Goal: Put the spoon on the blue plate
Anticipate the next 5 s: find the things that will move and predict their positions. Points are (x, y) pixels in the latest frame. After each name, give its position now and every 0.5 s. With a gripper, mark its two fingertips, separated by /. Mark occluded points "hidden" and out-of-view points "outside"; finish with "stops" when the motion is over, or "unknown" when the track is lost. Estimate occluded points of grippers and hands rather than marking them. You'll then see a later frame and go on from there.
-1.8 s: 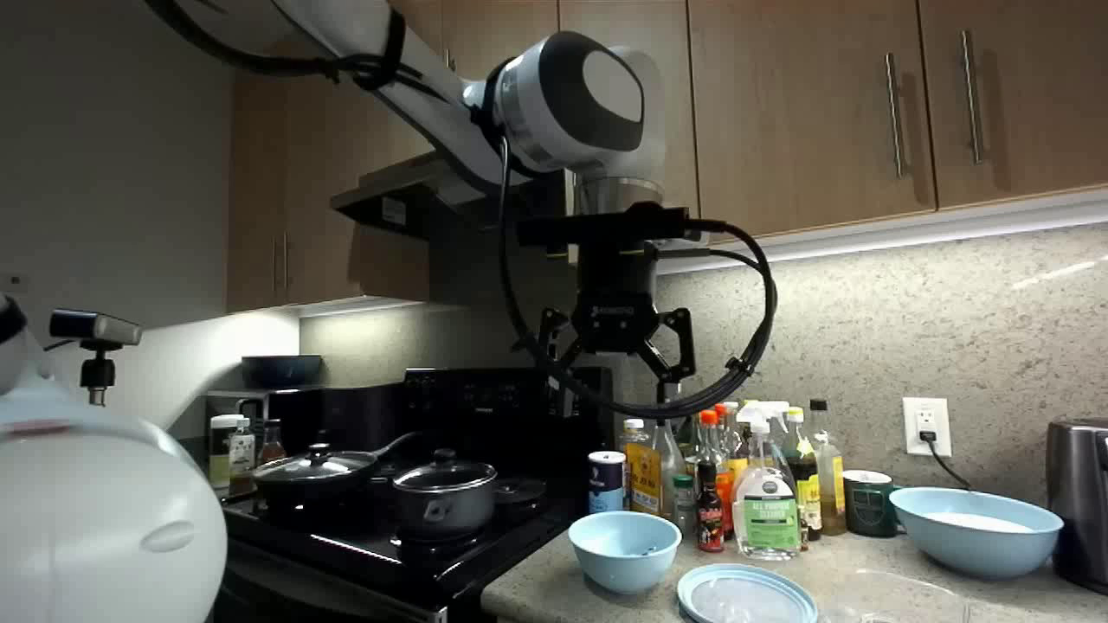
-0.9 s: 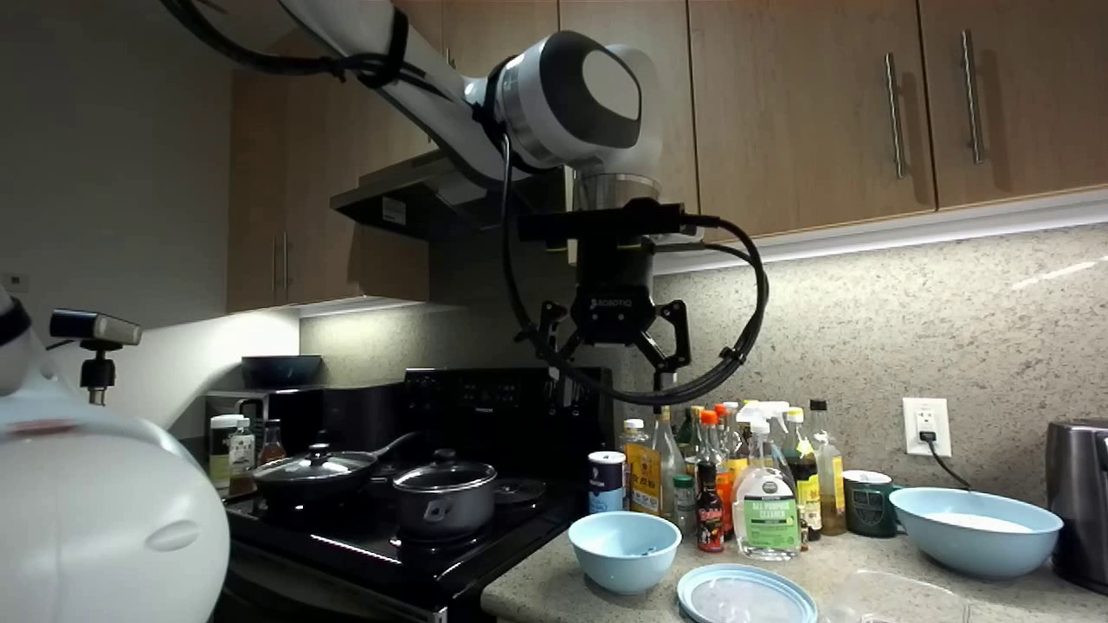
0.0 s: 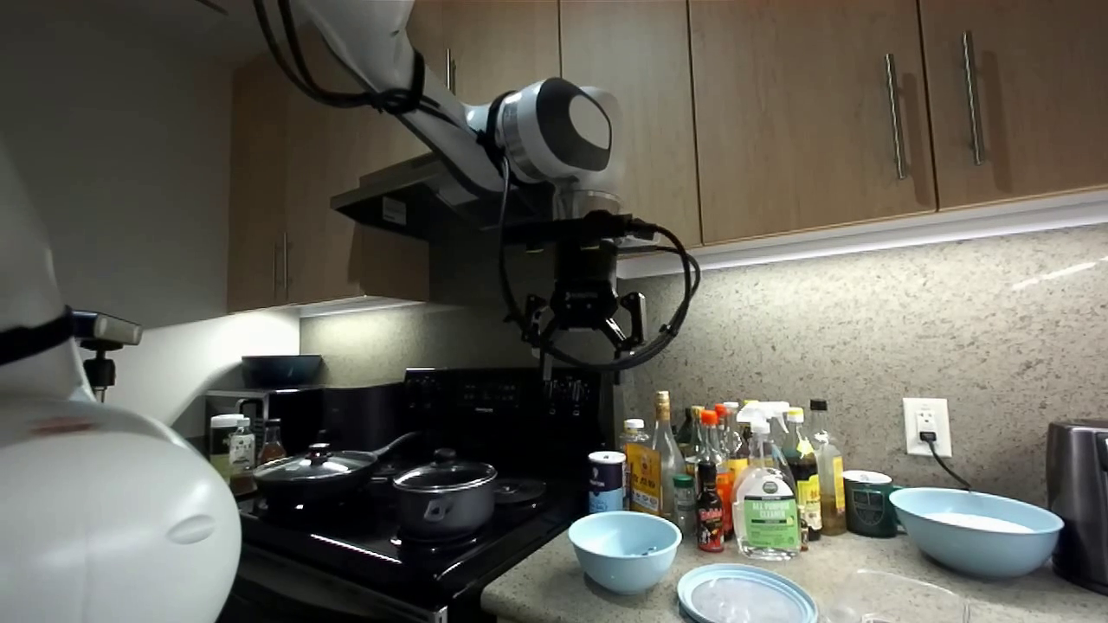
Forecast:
gripper: (618, 384)/(550, 380) (595, 402)/(542, 387) (595, 405)/(550, 387) (612, 437)/(573, 421) (640, 457)/(603, 443) (646, 468)/(608, 459) (672, 482)/(622, 485) (675, 485)/(624, 489) (679, 501)/(627, 503) (681, 513)/(630, 515) (693, 536)/(635, 543)

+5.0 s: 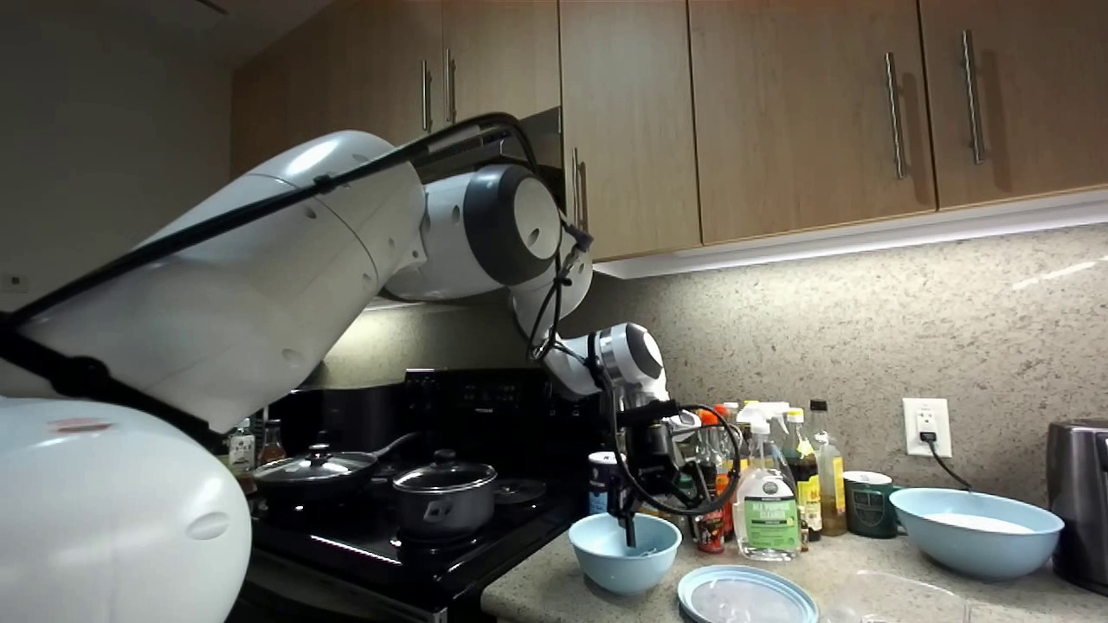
gripper: (693, 536)/(635, 543) (721, 559)/(663, 572) (715, 563)/(670, 573) (697, 570)/(683, 573) (700, 570)/(679, 574) (707, 553)/(660, 565) (702, 542)/(654, 557) (696, 550)/(674, 558) (700, 543)/(673, 553) (714, 526)/(665, 548) (718, 521)/(670, 546)

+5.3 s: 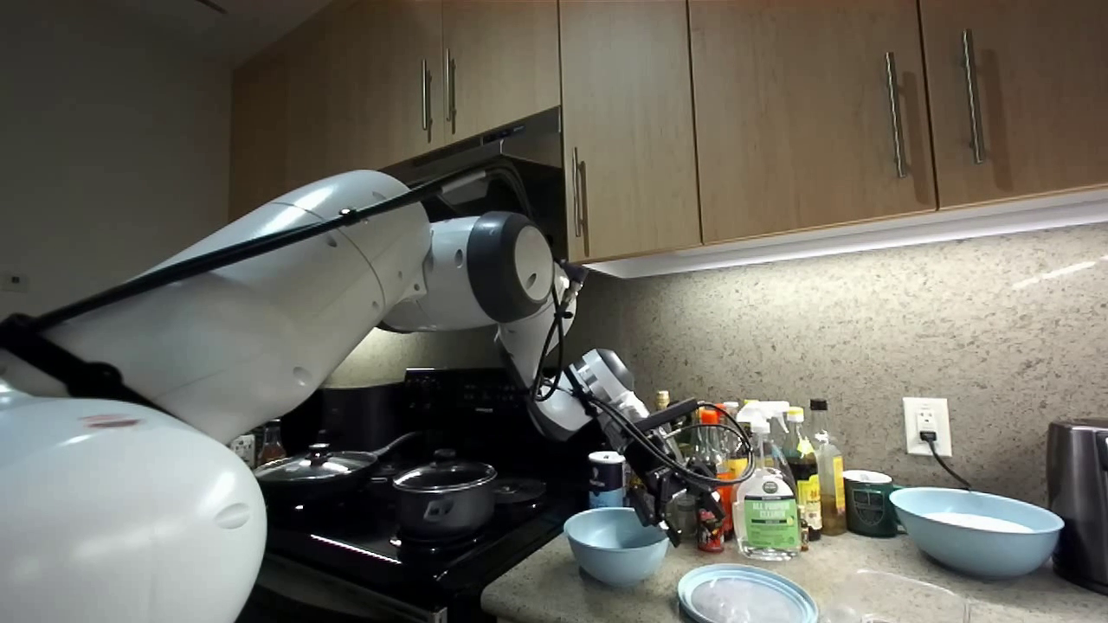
metal spoon: (634, 550) (634, 550) (635, 549) (641, 543) (645, 541) (653, 539) hidden hidden hidden hidden hidden
gripper: (722, 517)/(682, 541) (707, 539)/(673, 553) (703, 560)/(684, 565) (698, 554)/(696, 555) (703, 550)/(700, 551) (715, 546)/(712, 547) (726, 551)/(722, 552) (724, 551)/(712, 554) (721, 541)/(690, 547) (694, 523)/(634, 520) (653, 526)/(596, 512)

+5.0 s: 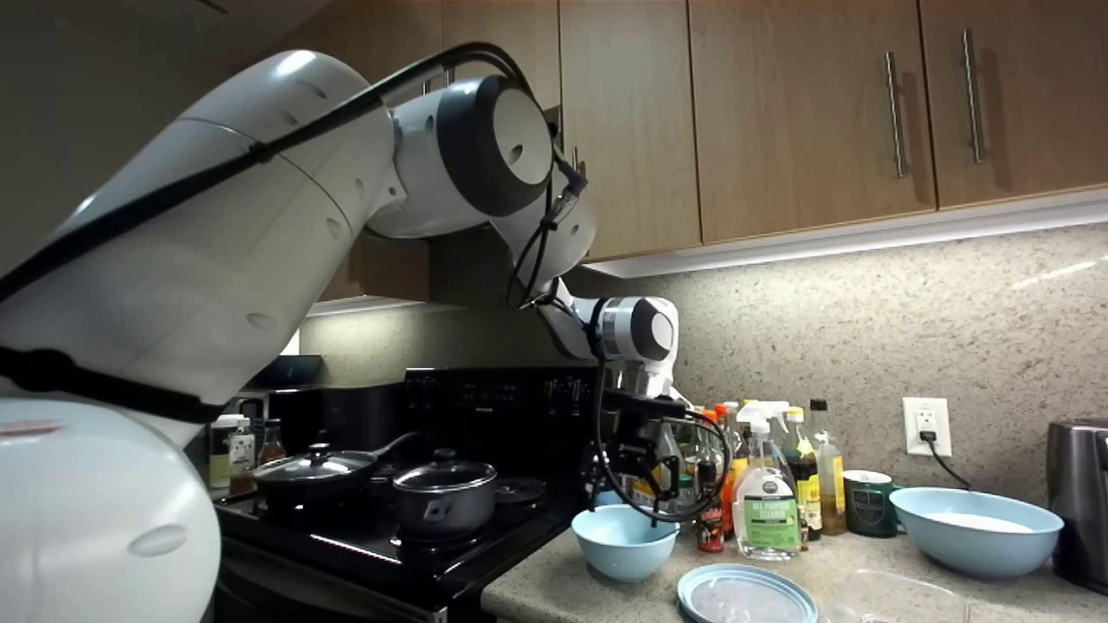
gripper: (653, 526)/(596, 512) (624, 515)/(578, 498) (611, 511)/(577, 488) (611, 510)/(582, 486) (634, 520)/(618, 496) (644, 519)/(634, 493) (670, 528)/(673, 504) (671, 538)/(677, 519) stops

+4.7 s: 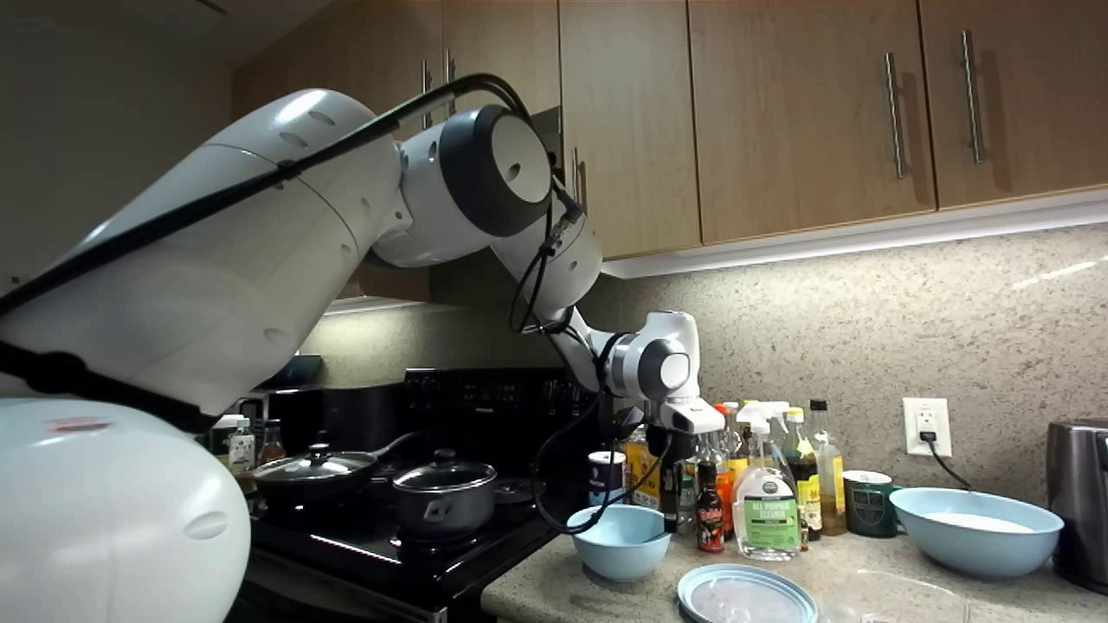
metal spoon: (648, 540) (648, 540) (651, 538) (653, 536) (653, 536) (656, 530) (658, 524) (660, 523) (687, 518) (717, 519) (731, 545)
gripper: (670, 530)/(671, 525) (670, 533)/(672, 519) (679, 535)/(684, 512) (684, 530)/(686, 519) (684, 525)/(685, 521) (690, 521)/(691, 517) (700, 508)/(701, 504) (703, 510)/(706, 505) (724, 506)/(727, 501) (756, 511)/(760, 506) (763, 540)/(768, 535)

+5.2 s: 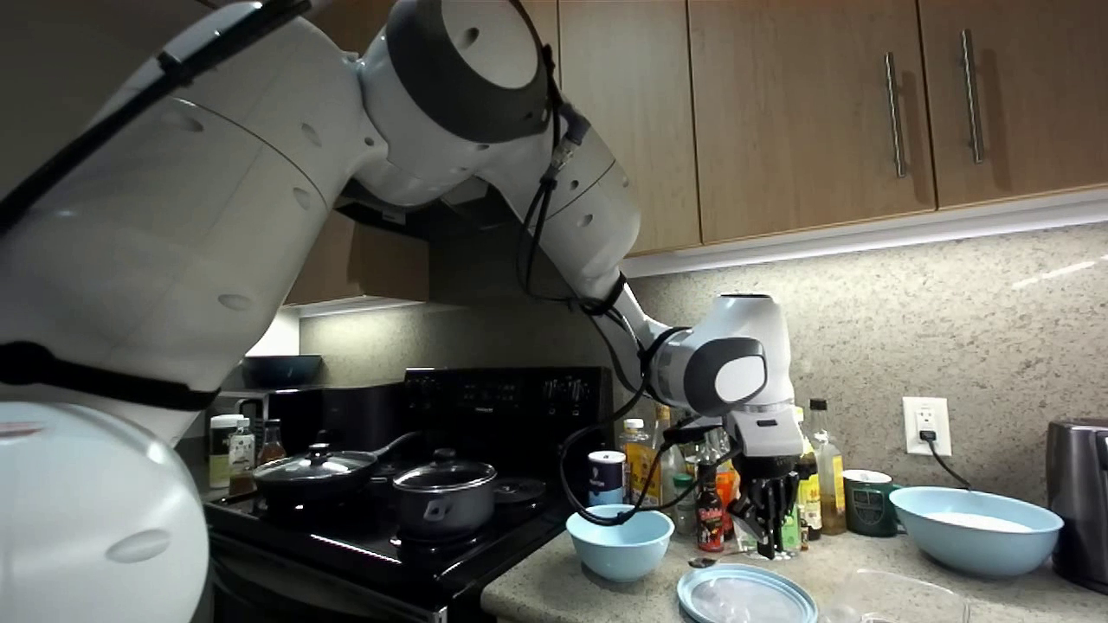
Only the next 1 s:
metal spoon: (734, 559) (742, 574) (750, 590)

